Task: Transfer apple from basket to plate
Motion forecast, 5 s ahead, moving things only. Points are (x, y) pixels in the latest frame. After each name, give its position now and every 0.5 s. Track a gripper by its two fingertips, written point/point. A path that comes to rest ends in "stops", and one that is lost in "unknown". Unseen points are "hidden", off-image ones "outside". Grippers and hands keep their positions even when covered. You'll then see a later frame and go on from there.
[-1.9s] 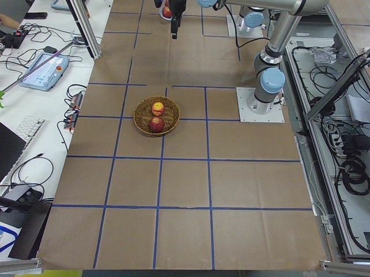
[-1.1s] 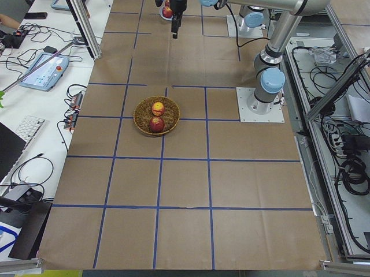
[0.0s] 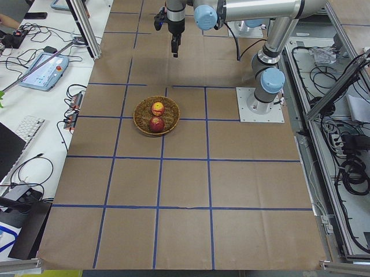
yellow-red apple: (158, 109) (158, 109) (158, 109) (158, 109) (158, 109) (158, 107) (159, 104) (160, 98) (165, 65) (169, 50) (168, 50)
robot's left gripper: (176, 59)/(178, 47) (169, 87)/(172, 75) (161, 104)/(165, 92) (156, 110)/(161, 98) (156, 114)/(160, 102) (157, 116)/(160, 105) (158, 114)/(160, 106) (159, 102)/(161, 94) (166, 69)/(166, 62) (168, 51)/(169, 45) (169, 55)/(169, 49)

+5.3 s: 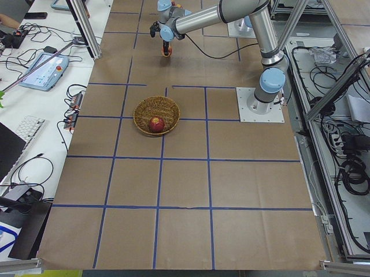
robot's left gripper: (167, 55)/(168, 50) (166, 57)/(167, 51) (167, 58)/(168, 53) (166, 50)/(167, 41) (172, 39)/(173, 28) (189, 37)/(190, 26) (194, 41)/(194, 30) stops
robot's right gripper: outside outside outside outside outside (177, 4)/outside (171, 27)/(173, 18) (169, 46)/(171, 37) (168, 55)/(170, 45) (169, 58)/(170, 49) (168, 58)/(170, 50)

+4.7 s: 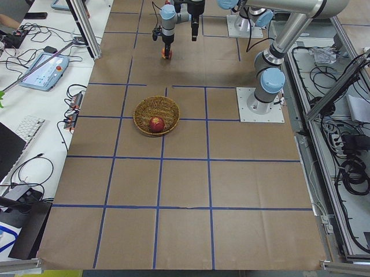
yellow-red apple: (166, 53) (164, 40) (161, 28) (158, 15) hidden hidden hidden (170, 2) stops
robot's right gripper: (168, 58)/(170, 49) (168, 58)/(169, 51) (162, 47)/(164, 41) (160, 21)/(161, 15) (164, 1)/outside outside (174, 2)/outside (174, 4)/outside (174, 4)/outside outside outside

